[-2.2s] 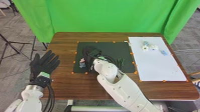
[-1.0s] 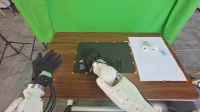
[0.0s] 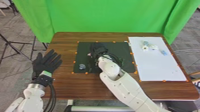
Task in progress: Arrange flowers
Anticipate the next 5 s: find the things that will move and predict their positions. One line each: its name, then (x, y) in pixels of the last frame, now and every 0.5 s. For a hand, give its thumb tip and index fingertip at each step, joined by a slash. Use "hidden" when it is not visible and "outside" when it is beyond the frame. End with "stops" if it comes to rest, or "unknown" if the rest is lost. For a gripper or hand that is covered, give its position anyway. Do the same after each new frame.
light blue flower head: (164, 53) (164, 53) (164, 53) (164, 53) (164, 53) (164, 53) (164, 53) (164, 53) hidden hidden (103, 46)
left black-gloved robot hand: (61, 61)/(60, 55) (61, 61)/(60, 56) (60, 61)/(59, 56) (59, 62)/(58, 56) (55, 62)/(54, 56) (51, 63)/(50, 57) (52, 62)/(50, 57) (53, 62)/(51, 57) (55, 63)/(53, 58) stops
right black-gloved robot hand: (92, 57)/(91, 54) (91, 58)/(90, 55) (90, 59)/(88, 56) (96, 57)/(93, 52) (129, 50)/(124, 47) (162, 53)/(158, 49) (170, 55)/(167, 53) (167, 57)/(163, 55) (161, 57)/(157, 56) (151, 59)/(147, 58) (121, 55)/(119, 51)

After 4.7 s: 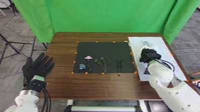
light blue flower head: hidden (103, 46) (96, 57) (95, 61) (93, 64) (93, 65) (93, 64) (95, 60) (99, 59) (99, 61) (99, 61)
left black-gloved robot hand: (53, 63)/(52, 58) (54, 64)/(52, 59) (55, 63)/(53, 58) stops
right black-gloved robot hand: (144, 62)/(141, 60) (106, 50)/(104, 45) (98, 59)/(96, 55) (100, 60)/(97, 56) (100, 62)/(97, 58) (97, 65)/(94, 62) (97, 65)/(94, 61) (100, 61)/(97, 58) (103, 60)/(100, 57) (106, 59)/(103, 56) (119, 50)/(113, 47)

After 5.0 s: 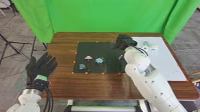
white flower head with dark centre: (145, 48) hidden hidden hidden hidden hidden (115, 58) (111, 60) (107, 64) (107, 66) (107, 66)
right black-gloved robot hand: (119, 50)/(113, 47) (147, 50)/(143, 47) (145, 52)/(141, 50) (144, 53)/(141, 51) (145, 53)/(142, 52) (143, 56)/(140, 54) (125, 57)/(121, 55) (113, 59)/(109, 57) (109, 62)/(105, 59) (116, 58)/(110, 55) (126, 50)/(121, 47)

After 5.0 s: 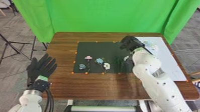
ruffled white flower head: (153, 47) hidden hidden hidden (128, 49) (123, 52) (122, 55) (122, 58) stops
left black-gloved robot hand: (56, 64)/(55, 59) (57, 65)/(56, 59) (60, 63)/(59, 58) (63, 62)/(61, 57) (63, 63)/(61, 58) (62, 63)/(61, 58) (62, 63)/(60, 58) (61, 63)/(60, 58) (61, 64)/(59, 58) (60, 64)/(59, 59) (63, 62)/(62, 56)
right black-gloved robot hand: (126, 50)/(121, 47) (149, 48)/(145, 47) (153, 50)/(150, 49) (154, 52)/(150, 51) (135, 51)/(132, 48) (124, 54)/(121, 51) (123, 57)/(120, 54) (123, 59)/(120, 56) (125, 59)/(121, 55) (127, 56)/(123, 53) (139, 48)/(134, 45)

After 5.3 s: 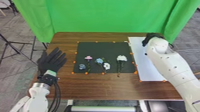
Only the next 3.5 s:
blue-green rose head: hidden hidden hidden hidden (130, 64) (128, 66) (126, 67) (125, 68)
left black-gloved robot hand: (66, 58)/(65, 54) (66, 58)/(65, 53) (63, 58)/(62, 53) (60, 58)/(59, 53) (54, 58)/(53, 53) (53, 59)/(52, 53) (53, 59)/(51, 53) (48, 56)/(45, 51)
right black-gloved robot hand: (147, 46)/(143, 44) (146, 48)/(143, 47) (145, 50)/(141, 49) (142, 54)/(138, 52) (132, 66)/(129, 62) (130, 68)/(126, 64) (130, 68)/(125, 63) (137, 56)/(133, 51)

